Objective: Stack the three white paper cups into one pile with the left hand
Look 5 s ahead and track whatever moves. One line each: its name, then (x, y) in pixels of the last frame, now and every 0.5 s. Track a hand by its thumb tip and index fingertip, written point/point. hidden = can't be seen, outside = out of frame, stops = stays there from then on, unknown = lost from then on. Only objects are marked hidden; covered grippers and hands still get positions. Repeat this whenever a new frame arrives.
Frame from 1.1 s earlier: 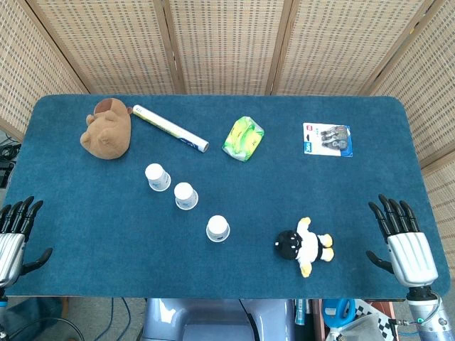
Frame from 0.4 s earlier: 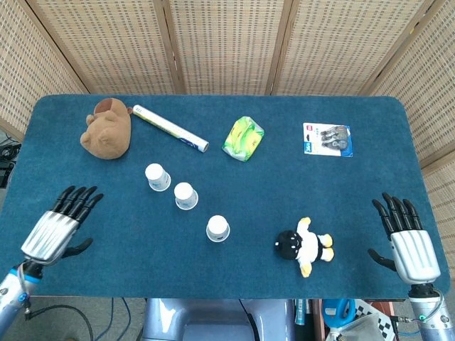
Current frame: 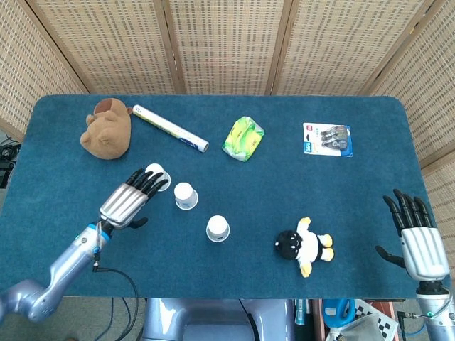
white paper cup: (186, 196) (186, 196) (185, 196) (179, 188) (152, 168) (147, 170) (150, 172) (157, 176) stops
left robot hand: (147, 220)/(168, 180) (174, 209)/(195, 173) (176, 204)/(189, 179) (170, 196)/(179, 171) (145, 177)/(150, 152) (139, 178)/(144, 154) (143, 179)/(149, 151) (157, 193)/(170, 149) (183, 235)/(209, 200) (201, 236)/(226, 206) (209, 232)/(223, 212)
right robot hand: (376, 247)/(384, 197) (383, 244)/(396, 193) stops

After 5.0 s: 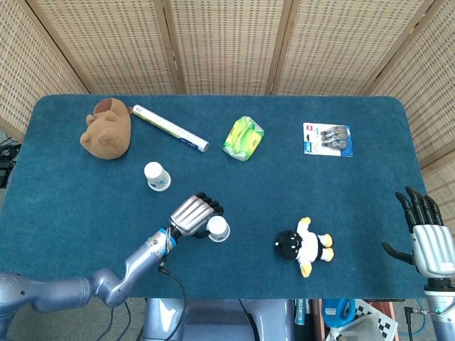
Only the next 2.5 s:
white paper cup: (218, 229) (204, 207) (149, 172) (132, 166) (149, 169) (156, 175)
left robot hand: (209, 232)/(223, 212) (195, 213)/(204, 190) (141, 180)/(146, 156) (125, 174)/(127, 151) (141, 176)/(144, 154) (139, 174)/(144, 129)
right robot hand: (382, 244)/(396, 193) (382, 244)/(394, 193) (378, 246)/(390, 195) stops

